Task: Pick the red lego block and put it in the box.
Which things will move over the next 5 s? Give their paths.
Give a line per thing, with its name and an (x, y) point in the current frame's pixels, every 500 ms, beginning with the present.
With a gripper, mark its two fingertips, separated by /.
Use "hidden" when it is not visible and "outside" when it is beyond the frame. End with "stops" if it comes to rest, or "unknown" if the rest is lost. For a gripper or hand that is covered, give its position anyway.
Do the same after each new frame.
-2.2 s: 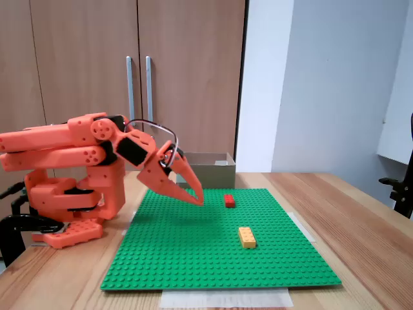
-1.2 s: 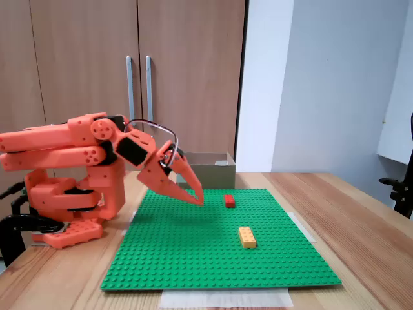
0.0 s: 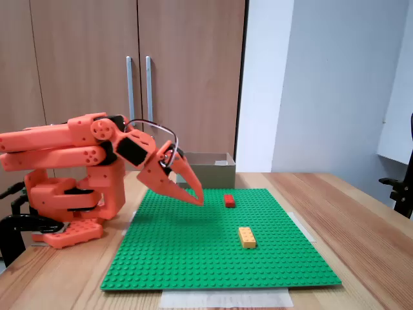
gripper: (199, 212)/(199, 212) (199, 212)/(199, 212) (199, 212)/(199, 212) (199, 212)/(199, 212) (200, 212)/(200, 212) (196, 208)/(196, 208) (194, 194)/(194, 194) (214, 178)/(220, 176) (212, 189)/(229, 187) (220, 198)/(239, 196) (220, 203)/(238, 201)

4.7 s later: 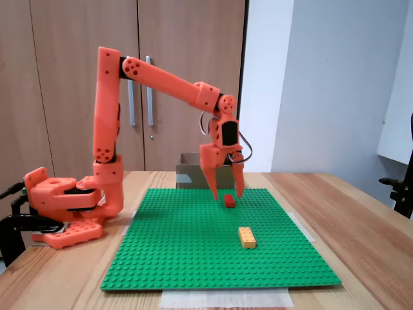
red lego block: (229, 201) (229, 201) (228, 201) (225, 195) (218, 172) (211, 148) (205, 144) (211, 145) (209, 158) hidden hidden
gripper: (220, 201)/(239, 199) (221, 205)/(238, 205) (224, 204)/(234, 203) (223, 200)/(229, 199) (221, 173)/(228, 172) (210, 150)/(215, 147) (203, 147)/(207, 145) (208, 147)/(212, 145) (203, 164)/(207, 162) (211, 177)/(215, 175) (210, 179)/(213, 177)

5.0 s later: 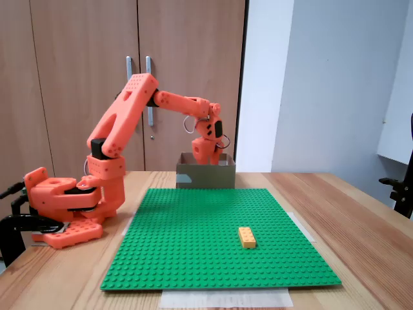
gripper: (210, 179)/(213, 177) (207, 178)/(211, 176) (209, 165)/(215, 161) (209, 150)/(215, 145) (218, 134)/(218, 134) (209, 166)/(209, 166) (208, 198)/(208, 198) (202, 208)/(202, 208) stops

